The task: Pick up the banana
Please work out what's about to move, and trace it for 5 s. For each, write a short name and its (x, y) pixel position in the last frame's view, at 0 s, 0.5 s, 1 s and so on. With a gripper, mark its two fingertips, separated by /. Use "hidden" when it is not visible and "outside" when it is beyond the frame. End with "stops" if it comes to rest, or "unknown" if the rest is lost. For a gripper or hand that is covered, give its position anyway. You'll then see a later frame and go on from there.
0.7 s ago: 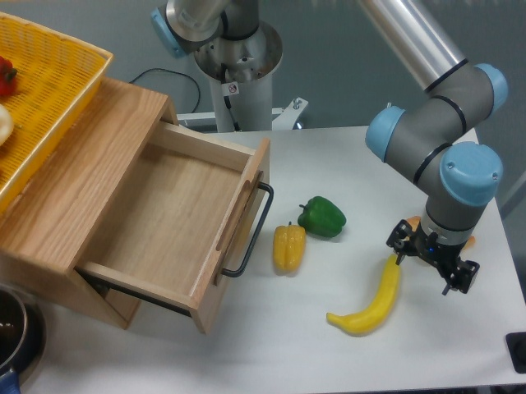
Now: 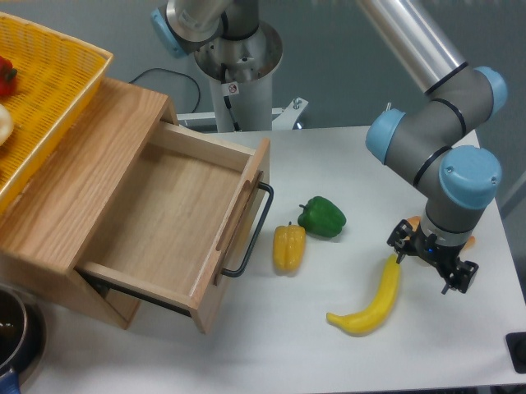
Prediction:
yellow banana: (373, 305) (373, 305) (373, 305) (372, 305) (371, 306) (352, 299) (340, 294) stops
gripper: (447, 289)/(404, 261) (434, 279)/(392, 254) (414, 272)/(375, 249) (406, 279)/(368, 256) (398, 277)/(373, 262) (397, 272)/(382, 263) (401, 270)/(382, 259) (390, 282)/(361, 263) (388, 286)/(360, 266) (382, 288)/(357, 270) (371, 281)/(369, 279)

